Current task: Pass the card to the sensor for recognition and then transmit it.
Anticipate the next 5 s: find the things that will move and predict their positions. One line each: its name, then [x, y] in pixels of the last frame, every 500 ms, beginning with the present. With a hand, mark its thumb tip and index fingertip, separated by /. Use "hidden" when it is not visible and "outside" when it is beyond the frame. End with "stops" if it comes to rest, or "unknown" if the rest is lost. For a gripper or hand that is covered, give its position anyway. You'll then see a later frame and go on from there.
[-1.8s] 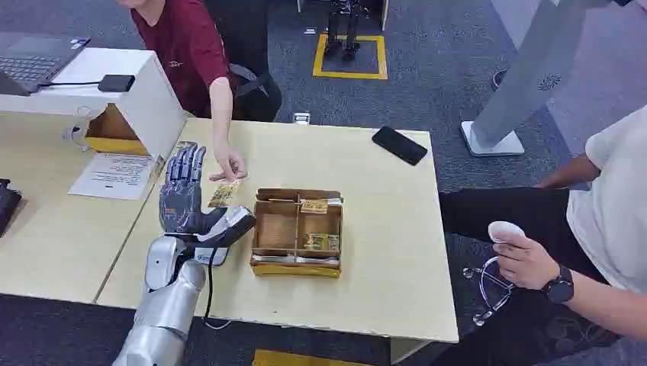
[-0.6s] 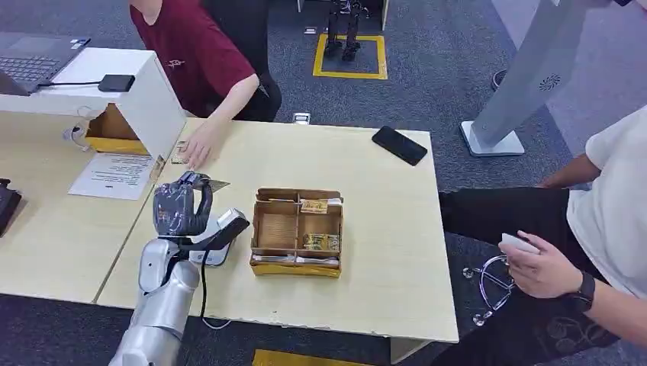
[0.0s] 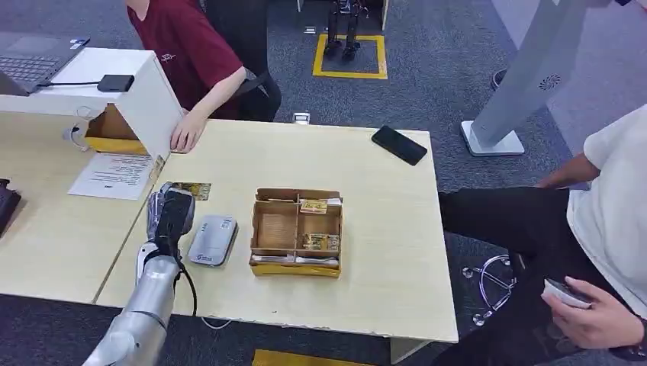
yellow printed card: [191, 191] [190, 211] [188, 231] [196, 230] [209, 224] [214, 226] [212, 228] [207, 229] stops
white handheld device: [566, 294] [590, 284] [614, 274] [586, 266] [575, 267] [569, 279] [567, 293] [562, 293] [555, 290] [548, 287] [543, 287]
five-fingered robot hand: [180, 192]/[172, 185] [182, 213]/[171, 204] [185, 234]/[170, 222] [191, 233]/[179, 220] [205, 226]/[192, 213] [210, 228]/[197, 215] [209, 231]/[195, 218] [204, 231]/[191, 219] [198, 231]/[186, 219] stops
human hand on the right: [565, 279]/[542, 295] [592, 270]/[564, 283] [619, 262]/[586, 271] [589, 253]/[561, 263] [577, 254]/[550, 265] [569, 265]/[544, 279] [566, 278]/[542, 294] [560, 279]/[537, 295] [553, 276]/[531, 292] [547, 273]/[525, 289] [541, 273]/[520, 289]

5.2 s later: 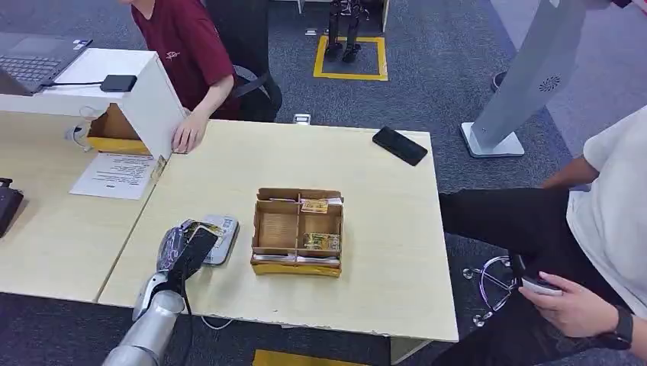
yellow printed card: [204, 232] [207, 236] [179, 215] [150, 194] [131, 170] [137, 167] [164, 149] [183, 141] hidden hidden hidden
white handheld device: [542, 287] [559, 285] [553, 277] [547, 270] [539, 273] [556, 272] hidden hidden [592, 220] [589, 225] [587, 227]
five-fingered robot hand: [200, 233]/[190, 221] [205, 236]/[192, 224] [176, 217]/[163, 210] [147, 199]/[134, 195] [125, 177]/[114, 173] [134, 178]/[119, 168] [155, 181]/[113, 162] [212, 212]/[168, 160] [276, 272]/[266, 217] [295, 300]/[306, 251] [282, 292]/[288, 242]
human hand on the left: [176, 139]/[174, 151] [183, 133]/[185, 144] [176, 142]/[178, 150] [169, 151]/[171, 157] [149, 161]/[155, 170] [158, 159]/[158, 170] [174, 143]/[173, 155] [183, 137]/[185, 150] [178, 140]/[178, 151] stops
human hand on the right: [540, 273]/[519, 289] [563, 274]/[535, 283] [554, 264]/[530, 276] [546, 254]/[525, 268] [536, 258]/[518, 275] [555, 256]/[533, 273] [611, 226]/[596, 245] [640, 215]/[632, 227] [610, 214]/[595, 216] [592, 219]/[573, 218] [589, 224]/[569, 222]

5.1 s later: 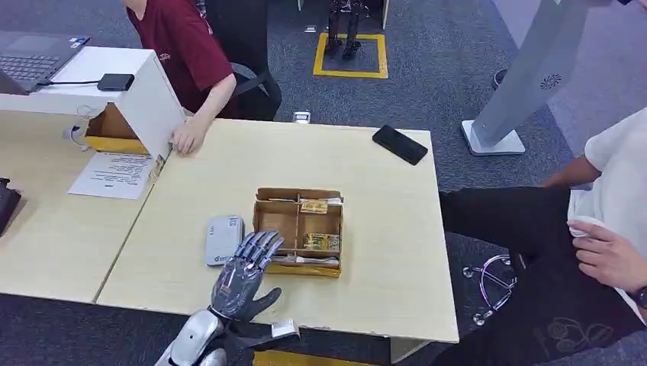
yellow printed card: hidden hidden hidden hidden [186, 132] [183, 133] [182, 135] [184, 141] stops
yellow printed card: [274, 258] [274, 258] [274, 258] [274, 258] [274, 258] [274, 258] [274, 258] [272, 258] [262, 238] [250, 214] [232, 192]
white handheld device: [586, 227] [589, 227] [587, 224] [585, 222] [586, 221] [586, 222] [593, 218] [633, 190] [614, 190] [580, 198] [564, 212]
five-fingered robot hand: [279, 290]/[283, 239] [271, 280]/[268, 227] [271, 279]/[268, 227] [272, 275]/[266, 223] [272, 272]/[266, 223] [269, 265]/[269, 239] [267, 260]/[272, 253] [268, 259]/[272, 252] [255, 235]/[261, 228] [240, 204]/[248, 199] [220, 181]/[226, 173]
human hand on the left: [174, 139]/[175, 150] [174, 136]/[172, 148] [174, 136]/[172, 147] [172, 132]/[172, 143] [165, 123]/[170, 132] [164, 122]/[168, 131] [164, 122]/[167, 132] [165, 132]/[166, 142] [177, 134]/[186, 147] [193, 134]/[212, 149] [198, 136]/[221, 154]
human hand on the right: [588, 224]/[568, 222] [590, 225]/[570, 223] [588, 220]/[568, 218] [586, 219]/[566, 217] [588, 218]/[567, 216] [587, 222]/[567, 220] [594, 218]/[575, 216] [633, 188]/[618, 187] [616, 189]/[597, 189] [585, 197]/[561, 199] [569, 209]/[542, 215]

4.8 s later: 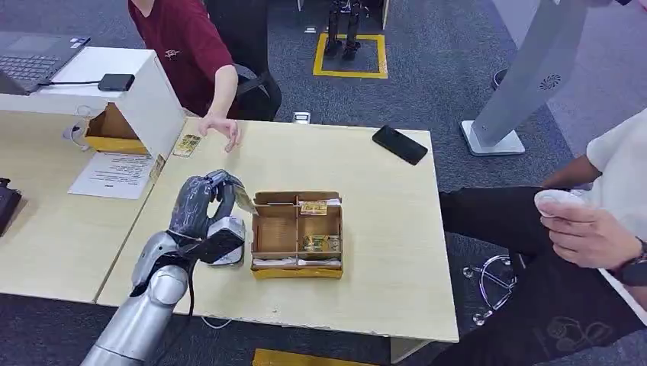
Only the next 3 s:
yellow printed card: [243, 199] [215, 182] [187, 165] [160, 148] [179, 140] stops
white handheld device: [559, 203] [570, 226] [581, 248] [592, 271] hidden hidden hidden
five-fingered robot hand: [231, 186]/[240, 182] [204, 175]/[206, 160] [178, 163]/[172, 137] [152, 152]/[139, 115] [145, 153]/[86, 113] [112, 157]/[45, 120] outside
human hand on the left: [202, 133]/[227, 151] [191, 140]/[211, 160] [181, 147]/[194, 169] [170, 154]/[178, 178] [177, 130]/[188, 150] [175, 129]/[182, 145] [178, 125]/[176, 144]
human hand on the right: [566, 202]/[539, 205] [572, 219]/[548, 229] [578, 236]/[556, 252] [584, 253]/[565, 276] outside outside outside

